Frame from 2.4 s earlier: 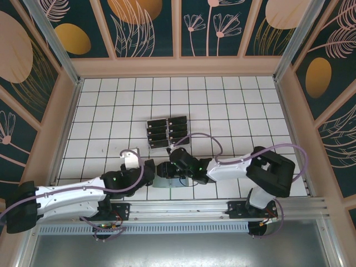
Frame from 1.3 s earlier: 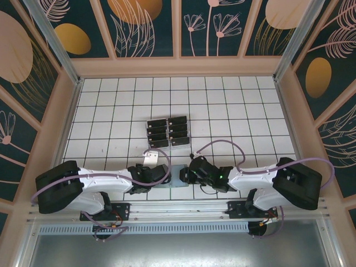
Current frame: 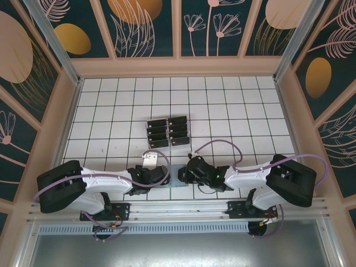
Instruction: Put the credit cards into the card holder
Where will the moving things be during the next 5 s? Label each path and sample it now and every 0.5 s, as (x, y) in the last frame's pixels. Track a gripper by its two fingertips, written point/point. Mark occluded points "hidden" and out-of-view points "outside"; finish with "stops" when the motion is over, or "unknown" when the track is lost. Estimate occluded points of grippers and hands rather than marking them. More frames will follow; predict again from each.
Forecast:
clear rack of black cards: (169, 133) (169, 133) (169, 133) (169, 133) (169, 133) (169, 133) (169, 133) (169, 133) (171, 133) (183, 134) (185, 133)
black credit card: (180, 141) (180, 141) (180, 141) (180, 141) (180, 141) (180, 141) (180, 141) (180, 141) (182, 141) (193, 143) (195, 144)
robot's left gripper: (145, 167)/(161, 169) (145, 167)/(161, 168) (145, 167)/(161, 168) (134, 162)/(151, 159) (130, 162)/(147, 159) (130, 163)/(150, 160) (129, 137)/(148, 131) (140, 124)/(157, 119) (149, 121)/(165, 116) (166, 117)/(181, 113) (151, 113)/(168, 109)
robot's right gripper: (180, 173)/(185, 174) (178, 173)/(182, 173) (174, 173)/(178, 173) (160, 172)/(165, 172) (154, 175)/(160, 175) (165, 163)/(171, 163) (195, 145)/(203, 147) (194, 146)/(202, 147) (193, 151)/(201, 152) (189, 166)/(198, 166) (191, 171)/(193, 171)

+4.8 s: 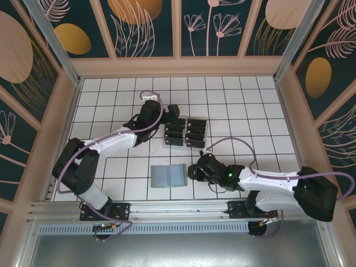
robot's left gripper: (158, 112)/(175, 108) (143, 122)/(161, 118) (142, 125)/(160, 121) (139, 129)/(157, 125) (131, 139)/(150, 134) (123, 140)/(141, 134) (123, 143)/(141, 136) stops
robot's right gripper: (190, 170)/(197, 171) (193, 166)/(193, 166) (197, 167)/(197, 167) (186, 159)/(194, 160) (180, 137)/(187, 133) (173, 142)/(178, 138) (176, 141)/(177, 140) (174, 142)/(177, 138) (172, 141)/(177, 134) (172, 142)/(176, 136) (170, 146)/(173, 141)

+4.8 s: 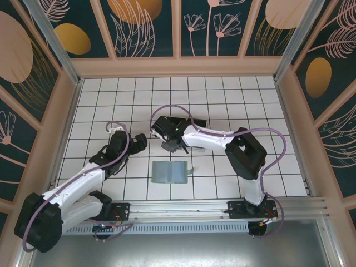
black credit card: hidden hidden hidden hidden hidden hidden hidden hidden hidden (179, 155) (179, 163)
robot's left gripper: (124, 144)/(142, 137) (124, 144)/(142, 138) (125, 144)/(142, 138) (125, 144)/(142, 138) (125, 144)/(142, 138) (125, 144)/(142, 138) (125, 144)/(142, 138) (125, 144)/(143, 138) (124, 142)/(143, 137) (127, 150)/(146, 146) (136, 161)/(155, 162)
robot's right gripper: (170, 144)/(174, 139) (171, 146)/(174, 140) (185, 139)/(190, 133) (190, 141)/(195, 134) (191, 143)/(196, 136) (192, 145)/(195, 141) (193, 144)/(194, 143) (193, 141)/(193, 140) (178, 131)/(178, 131) (179, 147)/(179, 147) (181, 162)/(181, 162)

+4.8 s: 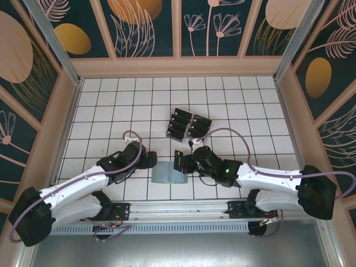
black credit card: (179, 161) (179, 165) (177, 165) (175, 166) (174, 168) (174, 169) (173, 171) stops
robot's left gripper: (133, 156)/(153, 155) (136, 164)/(156, 166) (134, 167)/(154, 168) (133, 168)/(153, 168) (133, 168)/(153, 168) (133, 168)/(153, 168) (134, 168)/(153, 168) (133, 168)/(153, 168) (134, 164)/(154, 164) (132, 167)/(152, 167) (133, 167)/(153, 167)
robot's right gripper: (181, 159)/(181, 159) (182, 163)/(182, 163) (180, 163)/(180, 163) (179, 165)/(179, 165) (177, 165)/(177, 165) (178, 167)/(178, 167) (176, 168)/(176, 168) stops

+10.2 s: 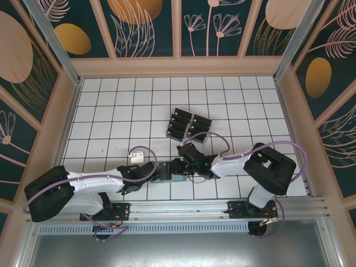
green card holder with clear sleeves: (169, 171) (168, 172) (168, 172) (168, 172) (168, 173) (175, 171) (179, 168) (180, 168) (179, 168) (177, 169) (176, 169)
black credit card: (165, 171) (162, 171) (162, 171) (162, 172) (161, 172) (168, 171) (173, 169) (173, 169) (172, 169) (170, 169) (169, 169)
robot's left gripper: (131, 169)/(151, 167) (132, 169)/(151, 167) (132, 169)/(151, 167) (132, 169)/(151, 167) (132, 169)/(152, 167) (133, 168)/(152, 165) (134, 167)/(154, 165) (139, 165)/(158, 164) stops
robot's right gripper: (170, 168)/(172, 168) (166, 169)/(168, 169) (166, 170)/(168, 170) (166, 170)/(167, 170) (163, 172)/(169, 173) (173, 166)/(179, 166) (176, 165)/(180, 165) (177, 169)/(181, 169) (177, 170)/(179, 170) (175, 171)/(177, 171) (174, 168)/(177, 169)

